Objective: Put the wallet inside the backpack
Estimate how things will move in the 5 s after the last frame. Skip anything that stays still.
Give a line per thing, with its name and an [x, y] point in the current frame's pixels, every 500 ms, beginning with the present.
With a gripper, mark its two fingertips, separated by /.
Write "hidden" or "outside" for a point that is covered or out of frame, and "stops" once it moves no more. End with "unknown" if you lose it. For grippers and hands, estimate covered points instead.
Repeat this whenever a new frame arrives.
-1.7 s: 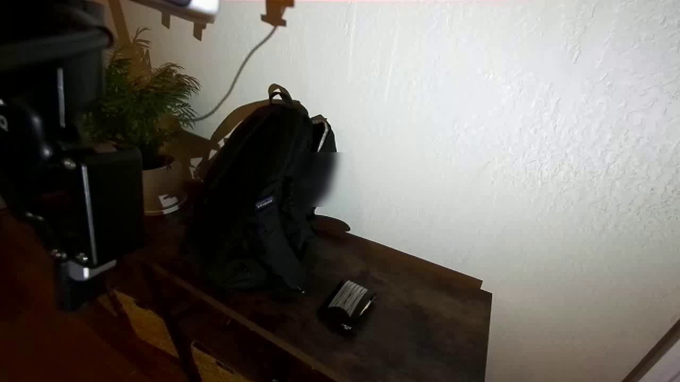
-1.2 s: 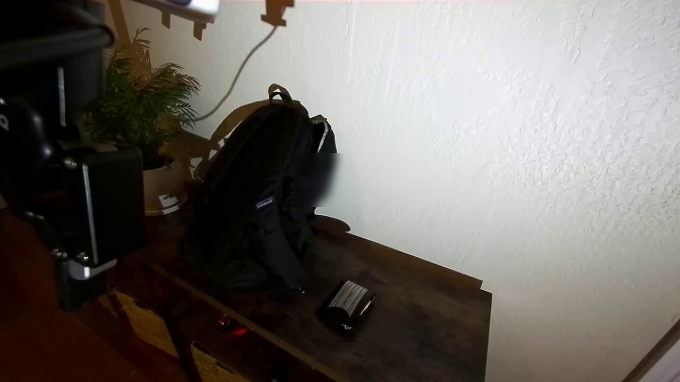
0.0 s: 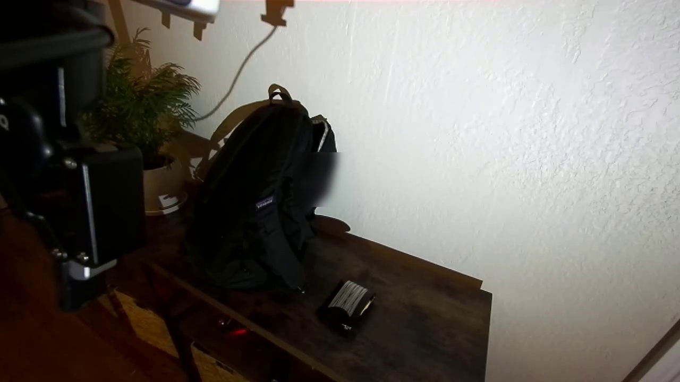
gripper: [90, 297]/outside [90, 297]/outside [90, 297]/outside [90, 297]/outside [114, 287]/[25, 243] [198, 272]/[130, 245] [216, 266]/[152, 242] [238, 260]/[183, 239] [278, 253]/[233, 236] [288, 256]/[245, 240] [290, 257]/[247, 241]

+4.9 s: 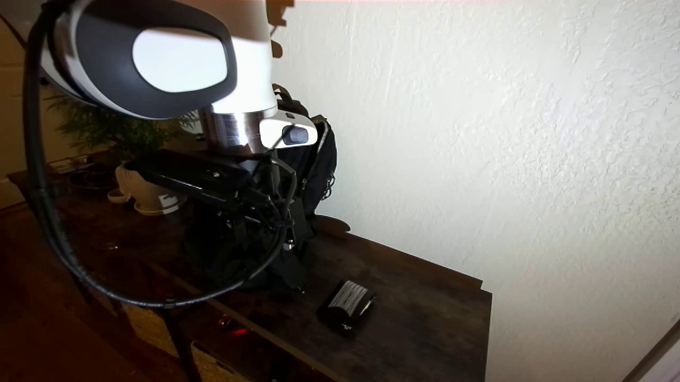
gripper: [289, 257]/[246, 241] [309, 258]/[268, 243] [336, 266]/[298, 249] [343, 271]/[307, 255] [343, 272]/[307, 255] [351, 277]/[316, 262] [363, 282]/[329, 267] [369, 294]/[336, 279] [370, 297]/[337, 283] [367, 302]/[334, 287] [363, 309]/[330, 293]

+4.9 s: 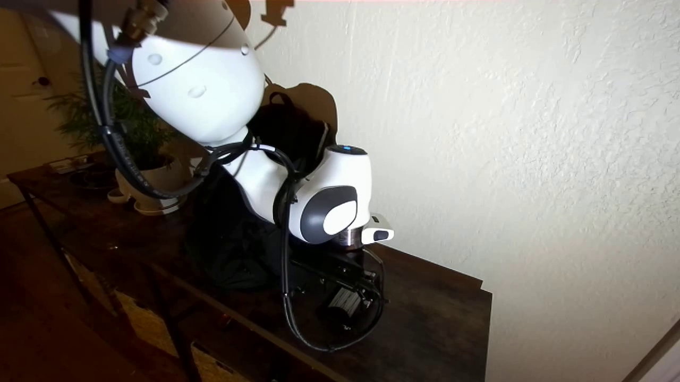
black wallet with grey striped panel: [346, 307] [346, 307] [346, 307] [351, 308] [360, 308] [362, 309] stops
gripper: [364, 308]/[330, 293] [360, 317]/[327, 301] [357, 316]/[329, 303] [345, 311]/[334, 306] [343, 309]/[337, 306] [358, 286]/[335, 277] [376, 281]/[341, 268] [378, 292]/[346, 277] [369, 305]/[338, 289] [369, 309]/[337, 294] [377, 294]/[345, 281]

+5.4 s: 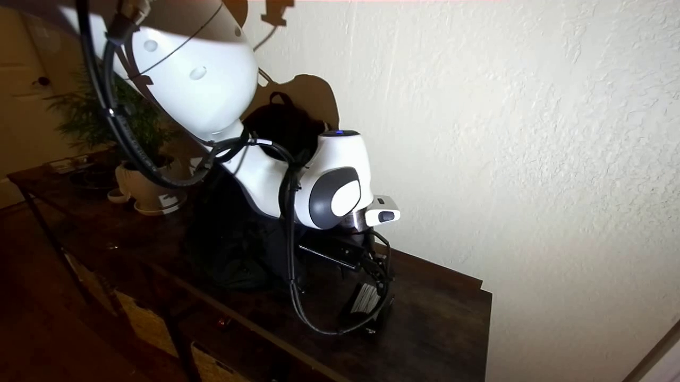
black wallet with grey striped panel: [365, 311] [365, 311] [365, 311] [365, 311] [365, 311] [365, 311] [363, 310] [362, 309] [362, 308] [360, 300] [357, 281]
gripper: [381, 291]/[349, 278] [390, 306]/[357, 291] [400, 312]/[367, 296] [395, 316]/[362, 298] [391, 323]/[359, 301] [388, 327]/[356, 303] [380, 330]/[349, 306] [372, 323]/[355, 310] [369, 313]/[365, 310] [365, 303]/[362, 301] [360, 284]/[358, 282]

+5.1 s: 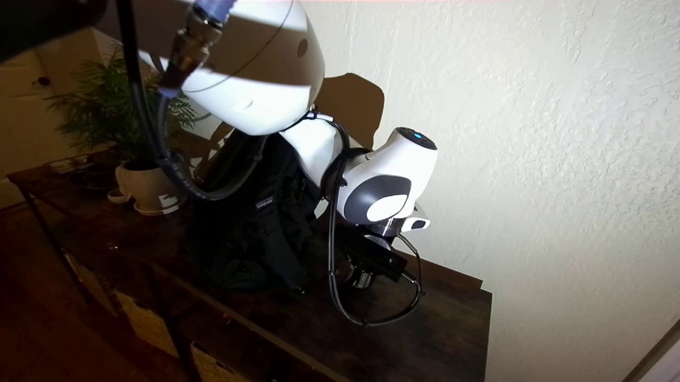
black wallet with grey striped panel: [356, 276] [334, 277] [321, 280] [317, 282] [316, 280] stops
gripper: [359, 279]/[357, 278] [336, 274]/[334, 274] [314, 274]/[312, 274] [306, 279]/[303, 279] [318, 274]/[295, 272] [328, 267]/[289, 264] [328, 267]/[287, 266] [331, 267]/[291, 274] [333, 261]/[296, 269] [330, 256]/[296, 267] [329, 262]/[296, 275]

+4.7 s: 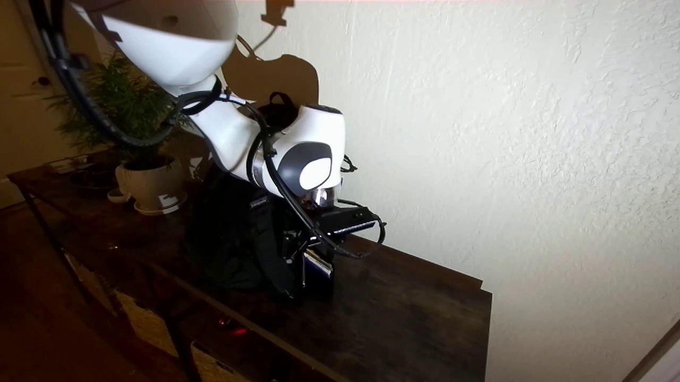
gripper: [329, 258]/[295, 269] [328, 264]/[297, 277] [322, 272]/[306, 278] [322, 277]/[315, 280] [336, 285]/[328, 286] [356, 288]/[347, 288] [357, 264]/[348, 264] [359, 232]/[350, 232] [358, 199]/[349, 199] [349, 175]/[340, 175] [343, 151]/[334, 152]

